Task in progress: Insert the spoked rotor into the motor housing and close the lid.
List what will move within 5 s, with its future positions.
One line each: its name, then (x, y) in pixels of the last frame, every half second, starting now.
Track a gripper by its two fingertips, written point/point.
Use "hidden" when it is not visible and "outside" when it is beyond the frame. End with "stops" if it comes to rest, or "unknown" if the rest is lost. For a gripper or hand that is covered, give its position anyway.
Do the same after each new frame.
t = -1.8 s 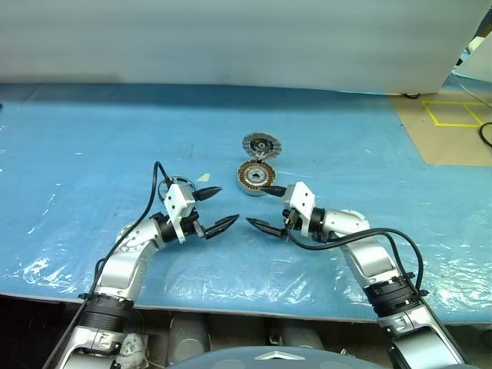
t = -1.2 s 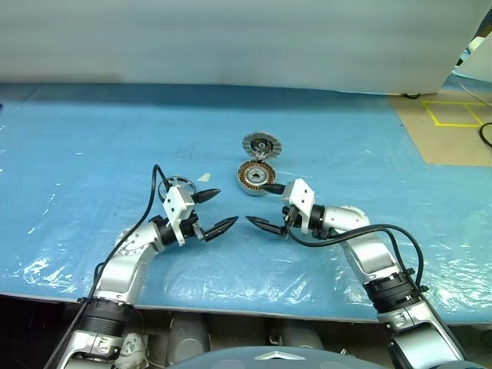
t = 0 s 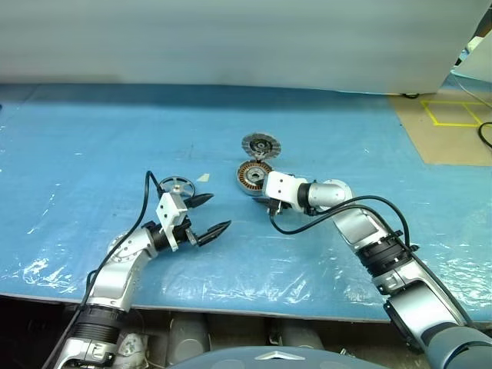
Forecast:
motor housing with copper coils: (255, 178) (257, 175) (258, 174) (258, 173) (264, 169) (265, 197) (263, 216) stops
round silver motor lid: (261, 146) (265, 144) (269, 143) (271, 143) (285, 146) (283, 175) (276, 186) stops
left gripper: (214, 194)/(231, 221) (214, 194)/(231, 221) (214, 193)/(231, 220) (214, 193)/(231, 219) (214, 192)/(231, 218) (213, 194)/(231, 220) (214, 195)/(231, 221) (217, 198)/(234, 224) (221, 200)/(237, 229) (223, 203)/(239, 234) (224, 205)/(239, 235)
right gripper: (255, 183)/(252, 198) (258, 180)/(253, 192) (258, 178)/(252, 192) (258, 178)/(251, 193) (261, 176)/(257, 184) (267, 208)/(263, 216) (266, 229)/(264, 235) (264, 222)/(266, 239) (292, 201)/(290, 217) (336, 193)/(325, 201) (351, 209)/(341, 217)

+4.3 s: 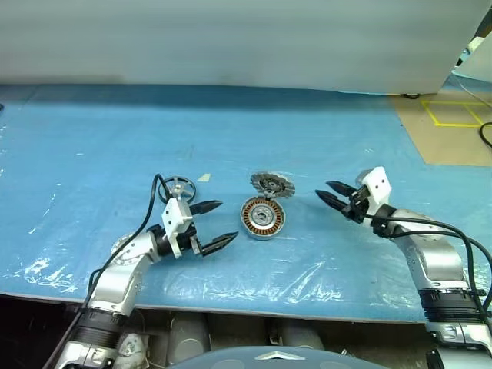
small metal bearing ring: hidden (350, 213) (352, 214) (348, 213) (343, 212) (318, 206) (291, 213) (273, 216) (267, 217) stops
right gripper: (326, 182)/(315, 191) (351, 208)/(340, 216) (353, 211)/(342, 218) (349, 210)/(340, 217) (345, 209)/(338, 216) (318, 202)/(314, 209) (291, 208)/(288, 217) (273, 211)/(271, 221) (267, 212)/(266, 222) stops

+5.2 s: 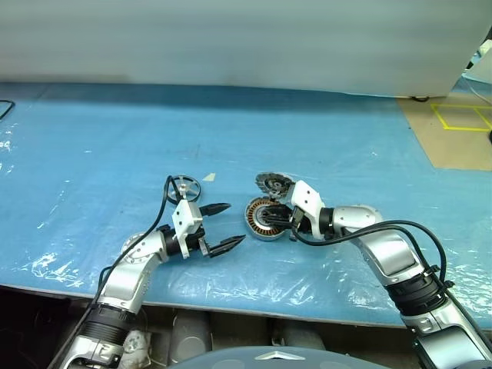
left gripper: (231, 204)/(246, 235) (232, 204)/(247, 235) (232, 204)/(247, 235) (233, 205)/(247, 235) (233, 205)/(247, 235) (234, 204)/(248, 234) (235, 204)/(250, 234) (235, 204)/(250, 234) (235, 204)/(250, 234) (214, 183)/(231, 207) (176, 171)/(184, 185)
right gripper: (266, 211)/(264, 221) (266, 210)/(264, 220) (267, 210)/(264, 219) (266, 210)/(263, 219) (265, 210)/(262, 219) (261, 208)/(256, 221) (261, 212)/(260, 217) (261, 214)/(261, 218) (259, 214)/(259, 218) (258, 218)/(258, 221) (239, 221)/(239, 224)

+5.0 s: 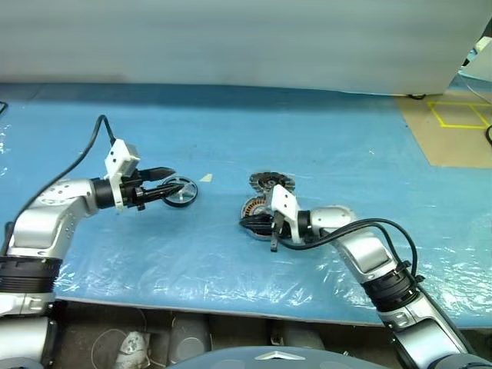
spoked rotor: (180, 191) (182, 191) (180, 191) (180, 192) (179, 193) (178, 194) (202, 194) (235, 200) (250, 206) (257, 207) (262, 208)
left gripper: (176, 171)/(184, 185) (166, 172)/(175, 183) (173, 175)/(181, 188) (178, 181)/(187, 194) (179, 184)/(186, 197) (178, 188)/(182, 196) (204, 191)/(205, 195) (235, 198)/(236, 202) (248, 204)/(249, 208) (256, 204)/(256, 209) (262, 204)/(261, 210)
right gripper: (239, 221)/(239, 224) (224, 221)/(224, 224) (221, 221)/(221, 224) (220, 221)/(220, 224) (220, 221)/(220, 224) (221, 221)/(221, 224) (238, 211)/(238, 214) (279, 201)/(278, 204) (287, 210)/(287, 213) (293, 220)/(293, 223) (297, 225)/(297, 228)

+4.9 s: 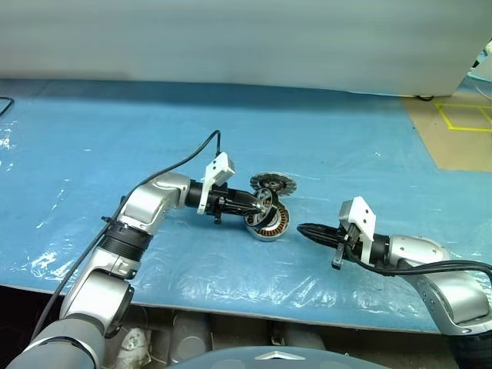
round silver motor lid: (274, 184) (272, 184) (271, 183) (273, 184) (274, 184) (274, 184) (272, 184) (278, 185) (278, 185) (274, 206) (274, 216)
spoked rotor: (261, 208) (262, 208) (262, 209) (267, 215) (268, 216) (268, 216) (266, 216) (271, 217) (271, 217) (272, 218) hidden
left gripper: (262, 204)/(261, 210) (262, 204)/(261, 210) (261, 202)/(261, 211) (255, 196)/(259, 211) (266, 199)/(267, 205) (266, 204)/(266, 208) (260, 196)/(260, 200) (241, 149)/(241, 152) (293, 152)/(293, 155) (290, 194)/(288, 198) (286, 206)/(285, 209)
right gripper: (298, 226)/(297, 229) (297, 223)/(297, 226) (296, 221)/(296, 224) (295, 219)/(294, 222) (293, 218)/(292, 221) (293, 216)/(292, 219) (292, 215)/(292, 218) (288, 216)/(288, 220) (286, 220)/(286, 223) (306, 215)/(305, 218) (288, 198)/(285, 204)

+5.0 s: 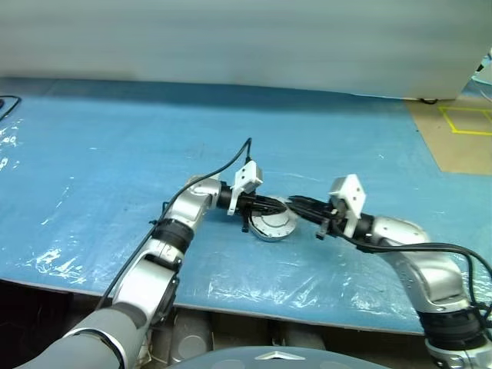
round silver motor lid: (274, 216) (273, 217) (271, 215) (263, 213) (264, 214) (264, 214) (266, 215) (267, 216) (267, 217) stops
left gripper: (286, 206)/(285, 209) (251, 208)/(251, 211) (228, 214)/(228, 216) (227, 209)/(227, 211) (226, 211)/(226, 214) (228, 212)/(228, 214) (231, 211)/(231, 214) (241, 210)/(241, 213) (248, 209)/(248, 212) (250, 210)/(250, 212) (254, 212)/(254, 214)
right gripper: (288, 198)/(285, 204) (276, 196)/(265, 218) (269, 195)/(257, 227) (259, 195)/(250, 220) (259, 197)/(251, 222) (260, 197)/(252, 223) (260, 198)/(253, 224) (261, 199)/(253, 225) (261, 201)/(253, 225) (263, 196)/(251, 225) (282, 198)/(269, 221)

